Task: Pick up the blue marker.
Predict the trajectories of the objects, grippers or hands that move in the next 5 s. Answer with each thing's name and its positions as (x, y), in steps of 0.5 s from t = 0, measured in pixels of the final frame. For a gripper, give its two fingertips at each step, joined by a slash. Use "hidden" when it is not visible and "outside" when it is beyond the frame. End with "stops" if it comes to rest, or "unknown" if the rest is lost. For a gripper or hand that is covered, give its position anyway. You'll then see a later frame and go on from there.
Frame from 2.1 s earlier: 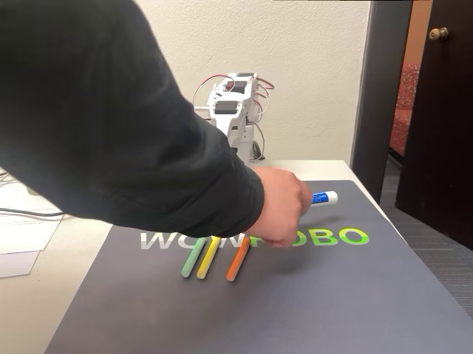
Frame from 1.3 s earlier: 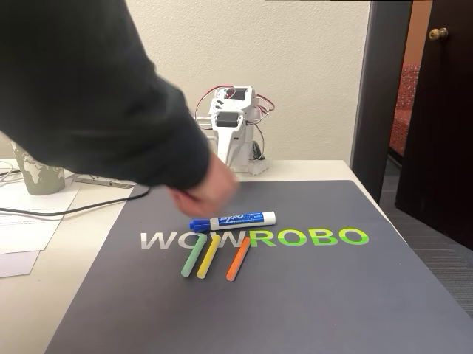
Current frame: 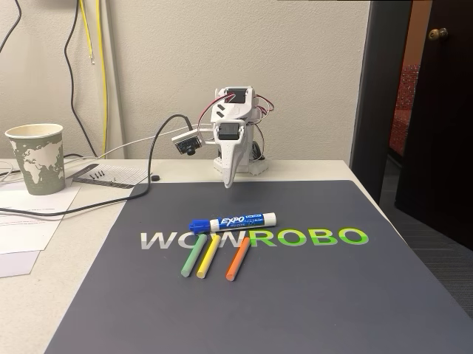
gripper: (227, 187)/(227, 186) (227, 187)/(227, 187) (227, 187)/(227, 187) (227, 187)/(227, 187) (228, 187)/(228, 187) (224, 180)/(223, 179) (222, 178)/(222, 178) (222, 173)/(222, 173) (221, 157)/(221, 157) (230, 157)/(236, 155) (232, 170)/(246, 168)

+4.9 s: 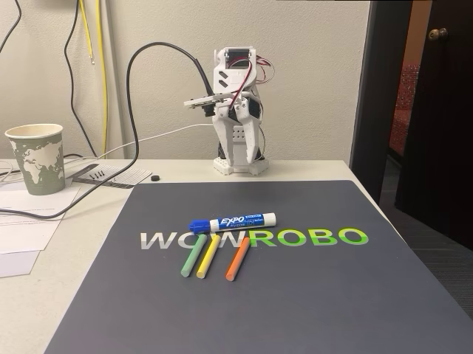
gripper: (233, 167)/(244, 166) (232, 175)/(245, 174) (239, 180)/(249, 182) (242, 178)/(248, 181) (249, 183)/(252, 184) (251, 199)/(251, 200) (250, 210)/(252, 214) (250, 217)/(253, 222) (247, 222)/(250, 226) stops

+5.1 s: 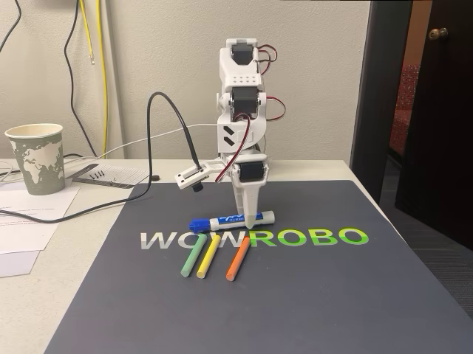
blue Expo marker: (232, 221) (233, 223) (232, 221) (232, 215) (233, 182) (235, 153) (237, 148) (238, 151) (250, 181) (263, 194) (276, 200)
gripper: (245, 224)/(248, 229) (245, 225)/(248, 230) (245, 224)/(247, 227) (245, 220)/(246, 223) (245, 188)/(246, 190) (250, 154)/(252, 155) (251, 151)/(253, 152) (251, 151)/(253, 153) (251, 161)/(253, 163) (251, 163)/(255, 167) (247, 146)/(249, 147)

